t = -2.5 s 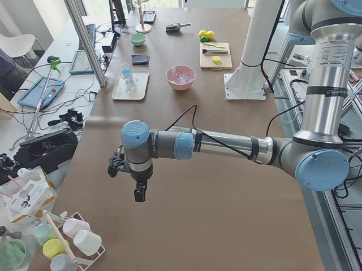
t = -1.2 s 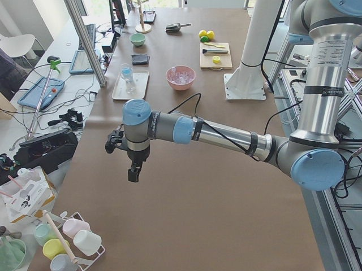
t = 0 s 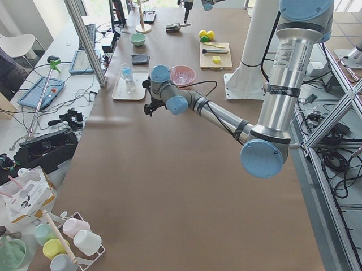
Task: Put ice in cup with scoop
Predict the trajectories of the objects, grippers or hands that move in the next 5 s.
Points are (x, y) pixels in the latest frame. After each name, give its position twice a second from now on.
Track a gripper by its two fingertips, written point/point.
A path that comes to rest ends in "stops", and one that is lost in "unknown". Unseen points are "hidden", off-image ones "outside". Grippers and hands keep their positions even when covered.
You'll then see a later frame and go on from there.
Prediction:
metal scoop: (176, 27) (176, 27) (176, 27) (176, 27) (175, 27) (175, 26) (174, 24) (172, 22) (169, 19) (165, 15) (169, 26)
robot's left gripper: (150, 115)/(165, 109) (164, 103)/(179, 100) (173, 99)/(187, 98) (177, 97)/(190, 97) (179, 94)/(192, 94) (179, 93)/(191, 94) (174, 93)/(186, 94) (174, 93)/(186, 93) (176, 93)/(188, 92) stops
robot's right gripper: (185, 22)/(186, 18) (185, 26)/(185, 21) (186, 28)/(186, 23) (187, 27)/(186, 26) (186, 27)/(186, 26) (187, 26)/(186, 25) (186, 23)/(185, 22) (184, 20)/(183, 19) (184, 17)/(183, 16) (179, 13)/(178, 12) (180, 19)/(179, 18)

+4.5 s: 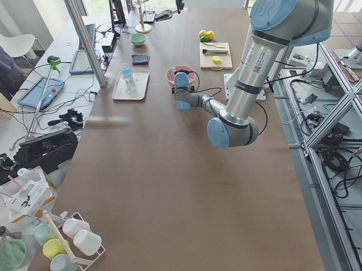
metal scoop: (165, 15) (169, 27) (174, 38) (178, 46) (180, 50) (181, 52) (182, 54) (183, 58) (183, 61) (184, 64) (183, 65)
robot's right gripper: (179, 13)/(178, 12) (180, 20)/(179, 19) (186, 31)/(183, 30) (190, 35)/(187, 34) (189, 35)/(186, 34) (189, 35)/(186, 34) (186, 36)/(183, 35) (185, 40)/(182, 39) (188, 43)/(185, 42) (189, 45)/(186, 45) (187, 49)/(184, 49)

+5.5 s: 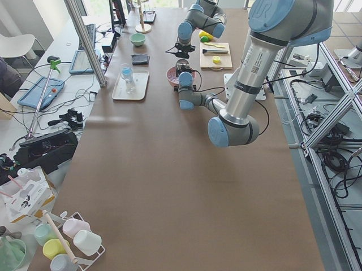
metal scoop: (183, 66) (182, 66) (181, 66) (180, 65) (178, 64) (178, 63) (177, 62) (178, 60) (172, 55) (159, 49) (147, 47)
clear ice cube: (174, 73) (173, 74) (172, 74) (171, 75) (170, 75) (168, 83) (166, 90) (162, 98) (159, 102) stops
robot's right gripper: (187, 52)/(184, 51) (187, 55)/(184, 54) (187, 56)/(185, 55) (187, 54)/(184, 53) (186, 55)/(183, 54) (185, 58)/(182, 56) (185, 57)/(183, 55) (187, 54)/(184, 53) (186, 50)/(184, 49) (174, 45)/(172, 43) (160, 42)/(158, 41)

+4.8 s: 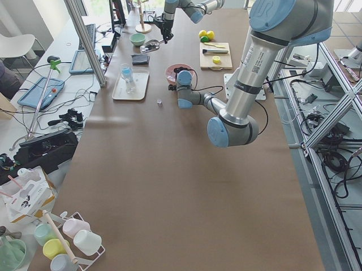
metal scoop: (151, 46) (141, 50) (131, 55) (135, 56) (134, 54) (133, 54) (134, 55) (135, 55) (139, 49) (143, 43) (148, 36)
robot's left gripper: (172, 90)/(185, 90) (175, 93)/(188, 93) (170, 102)/(184, 99) (159, 108)/(172, 103) (149, 118)/(161, 109) (149, 129)/(160, 119) (138, 145)/(146, 130) (136, 178)/(145, 162) (137, 185)/(146, 168) stops
robot's right gripper: (166, 43)/(164, 41) (151, 44)/(149, 43) (146, 49)/(144, 48) (149, 48)/(147, 46) (148, 44)/(146, 42) (146, 43)/(144, 42) (146, 44)/(144, 43) (147, 43)/(144, 42) (147, 41)/(145, 40) (150, 37)/(147, 36) (163, 28)/(162, 27)

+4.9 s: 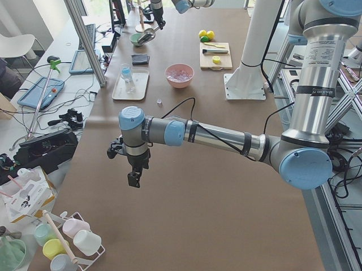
metal scoop: (147, 37) (158, 30) (170, 22) (173, 22) (176, 23) (176, 24) (176, 25) (176, 27) (176, 28) stops
robot's left gripper: (137, 186)/(146, 169) (137, 187)/(146, 169) (137, 187)/(146, 170) (138, 195)/(147, 177) (139, 200)/(148, 181) stops
robot's right gripper: (162, 29)/(160, 27) (175, 24)/(175, 22) (183, 22)/(183, 21) (187, 22)/(187, 21) (188, 24)/(188, 22) (188, 25)/(188, 24) (187, 25)/(187, 24) (187, 26)/(187, 25) (187, 27)/(187, 26) (187, 27)/(187, 24) (187, 23)/(187, 19)

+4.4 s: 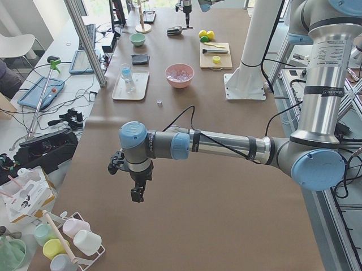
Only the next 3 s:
robot's right gripper: (188, 27)/(187, 25) (187, 24)/(187, 20) (188, 17)/(188, 13) (190, 10)/(190, 6) (190, 8)/(190, 3) stops

